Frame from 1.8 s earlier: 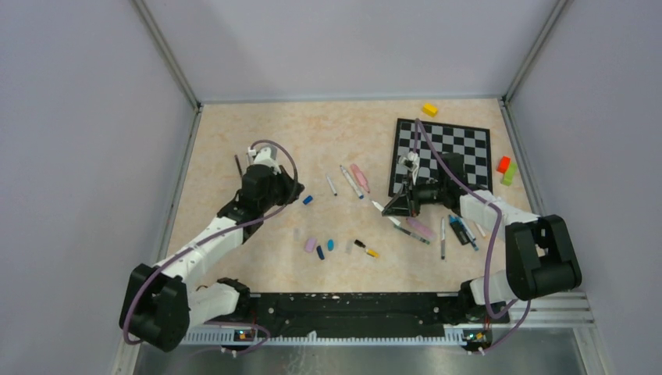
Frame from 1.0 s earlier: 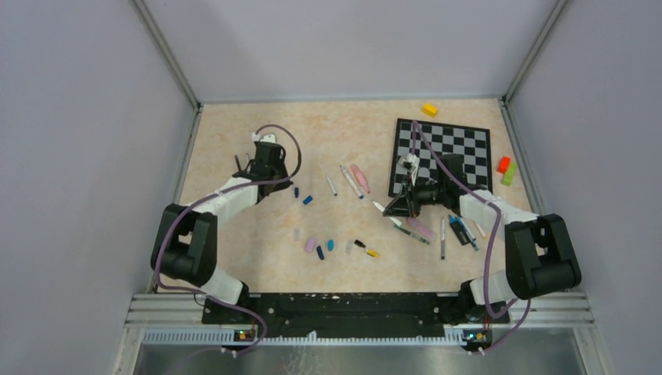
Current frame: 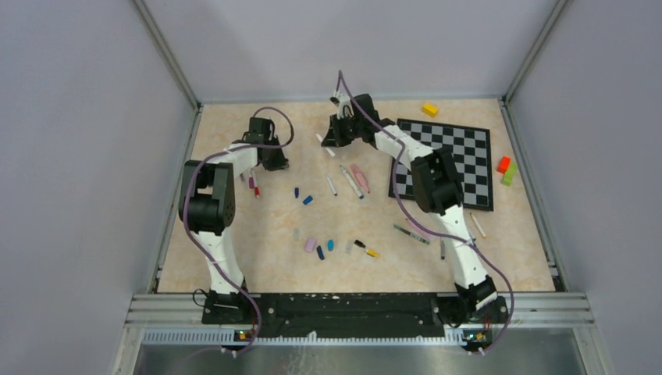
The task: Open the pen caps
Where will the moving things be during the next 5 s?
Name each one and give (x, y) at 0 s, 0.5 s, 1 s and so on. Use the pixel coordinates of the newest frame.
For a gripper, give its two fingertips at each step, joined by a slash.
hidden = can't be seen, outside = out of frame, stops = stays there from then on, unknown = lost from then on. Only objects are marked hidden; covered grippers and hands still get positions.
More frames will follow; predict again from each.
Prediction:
red pen cap: (257, 192) (257, 192) (257, 192) (257, 192) (257, 192) (257, 192) (257, 192) (257, 192) hidden hidden (275, 186)
robot's left gripper: (286, 166)/(288, 166) (285, 167)/(292, 164) (276, 164)/(287, 160) (267, 175)/(282, 170) (263, 177)/(281, 173) (253, 184)/(277, 177) (247, 194)/(270, 187) (251, 193)/(265, 188) (256, 193)/(262, 190) (260, 192)/(261, 192) (273, 184)/(274, 184)
robot's right gripper: (322, 146)/(322, 145) (315, 156)/(316, 155) (315, 155)/(320, 153) (317, 147)/(325, 143) (316, 147)/(324, 143) (321, 155)/(327, 149) (371, 186)/(375, 174) (377, 195)/(379, 187) (378, 193)/(379, 188) (378, 194)/(379, 189) (378, 202)/(379, 192)

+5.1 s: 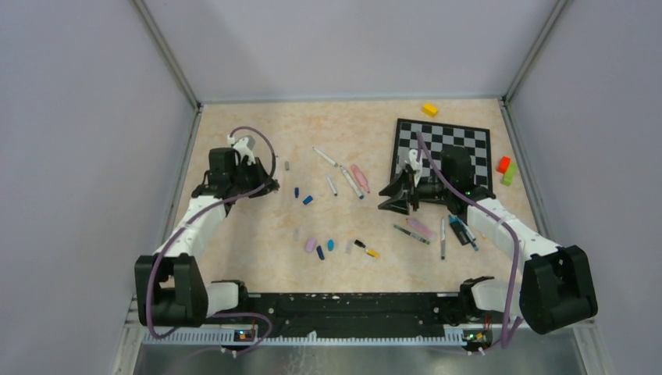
white pen with red tip: hidden (329, 193) (359, 215) (371, 230) (375, 232) (377, 237) hidden hidden hidden hidden (345, 210)
red pen cap: (275, 186) (323, 208) (350, 228) (363, 239) (365, 241) (363, 242) hidden hidden hidden hidden (327, 209)
robot's left gripper: (277, 185)/(278, 185) (323, 208)/(324, 208) (352, 228)/(352, 228) (365, 238)/(365, 238) (368, 241)/(368, 241) (360, 226)/(370, 232) (339, 212)/(354, 217) (343, 208)/(351, 208) (345, 208)/(347, 207) (343, 209)/(343, 209) (320, 201)/(320, 201)
robot's right gripper: (378, 204)/(379, 194) (384, 232)/(378, 204) (385, 233)/(379, 210) (376, 236)/(368, 223) (373, 232)/(373, 231) (373, 236)/(372, 235) (359, 224)/(359, 222) (353, 219)/(353, 218) (350, 217)/(350, 216) (349, 217)/(349, 216) (332, 208)/(333, 206)

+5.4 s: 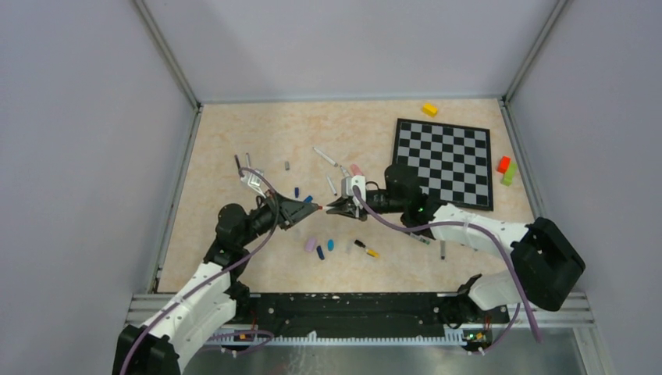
white pen with red tip: (336, 208) hidden hidden hidden hidden (335, 151) stops
red pen cap: (318, 207) hidden hidden hidden hidden hidden (288, 198) (294, 182) (300, 163) stops
robot's left gripper: (315, 203)/(315, 203) (286, 183)/(286, 183) (289, 195)/(289, 195) (280, 195)/(280, 195) (279, 197)/(279, 197) (281, 197)/(281, 197) (288, 200)/(288, 200) (291, 177)/(291, 177) (299, 161)/(300, 161) (293, 162)/(300, 161) (291, 161)/(300, 160)
robot's right gripper: (330, 208)/(330, 207) (356, 214)/(357, 213) (344, 162)/(345, 161) (326, 143)/(327, 142) (329, 150)/(330, 149) (329, 150)/(333, 149) (337, 145)/(342, 142) (358, 170)/(361, 165) (381, 197)/(383, 191) stops

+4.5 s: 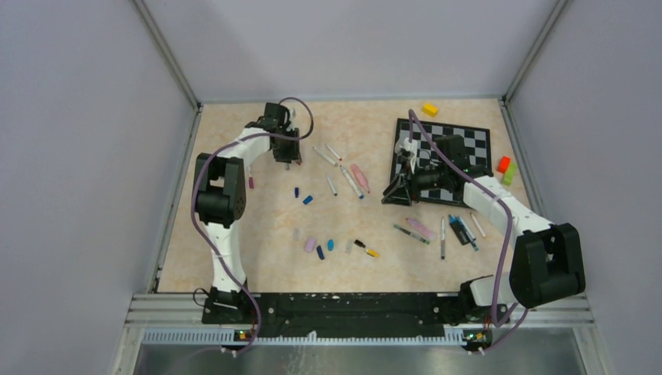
dark purple pen: hidden hidden hidden (239, 168) (239, 168) (239, 168) (238, 169) (235, 171) (266, 169) (334, 192) (353, 194)
clear pen cap: hidden hidden (243, 183) (243, 183) (243, 183) (243, 183) (242, 184) (238, 186) (267, 187) (329, 212) (348, 214)
robot's left gripper: (293, 162)/(301, 161) (291, 161)/(300, 160) (258, 152)/(284, 151) (234, 169)/(259, 163) (239, 170)/(247, 168) (240, 174)/(244, 172) (239, 171)/(241, 171) (236, 172)/(236, 172) (267, 170)/(267, 170) (337, 197)/(337, 197) (354, 197)/(354, 197)
robot's right gripper: (382, 200)/(383, 194) (382, 201)/(383, 195) (382, 202)/(383, 195) (382, 202)/(384, 195) (382, 202)/(384, 196) (382, 203)/(384, 196) (383, 204)/(384, 197) (383, 204)/(384, 198) (385, 216)/(383, 208) (383, 223)/(380, 214) (370, 200)/(371, 195)

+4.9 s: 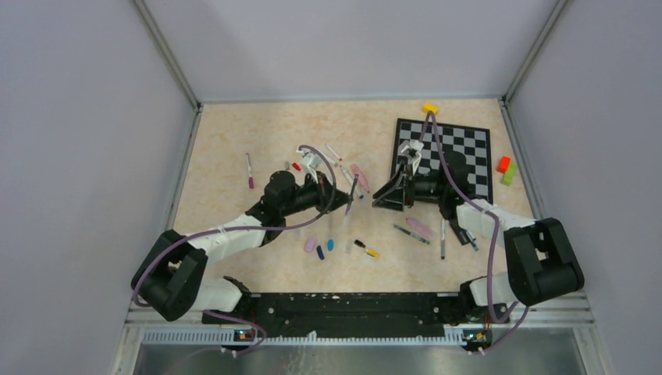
dark purple pen: (352, 194) (362, 196) (367, 197) (369, 199) (370, 204) (370, 208) (370, 211) (369, 216) (366, 221) (370, 201) (374, 162)
clear pen cap: (346, 213) (358, 216) (362, 219) (365, 221) (368, 225) (369, 231) (368, 234) (367, 240) (364, 243) (365, 230) hidden
robot's left gripper: (353, 197)/(353, 197) (363, 199)/(363, 199) (368, 202)/(368, 202) (360, 195)/(375, 203) (363, 211)/(373, 223) (369, 230)/(373, 236) (374, 234)/(375, 236) (375, 239)/(375, 239) (367, 243)/(367, 243) (368, 235)/(368, 235) (345, 254)/(345, 254)
robot's right gripper: (371, 203)/(372, 196) (363, 194)/(365, 191) (362, 193)/(364, 192) (362, 192)/(362, 192) (362, 200)/(362, 199) (363, 203)/(363, 203) (363, 205)/(363, 204) (364, 206)/(364, 206) (363, 213)/(361, 206) (363, 199)/(363, 198) (367, 149)/(367, 148)

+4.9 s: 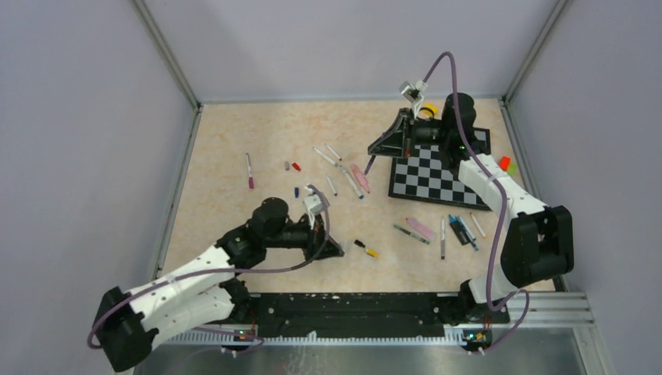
dark purple pen: (372, 160) (383, 179) (387, 189) (387, 190) (387, 192) (384, 169) (375, 149) (362, 139) (352, 136) (347, 140) (345, 146)
robot's left gripper: (343, 250)/(343, 250) (305, 192)/(305, 192) (310, 162)/(310, 162) (306, 165)/(307, 164) (300, 165)/(307, 163) (293, 162)/(307, 160) (276, 188)/(301, 189) (268, 195)/(293, 196) stops
robot's right gripper: (367, 150)/(367, 149) (378, 179)/(379, 178) (383, 178)/(384, 177) (383, 181)/(383, 181) (383, 183)/(384, 183) (382, 169)/(382, 168) (366, 145)/(366, 144) (358, 137)/(359, 136) (343, 132)/(344, 131) (337, 140)/(339, 138) (336, 142)/(340, 139)

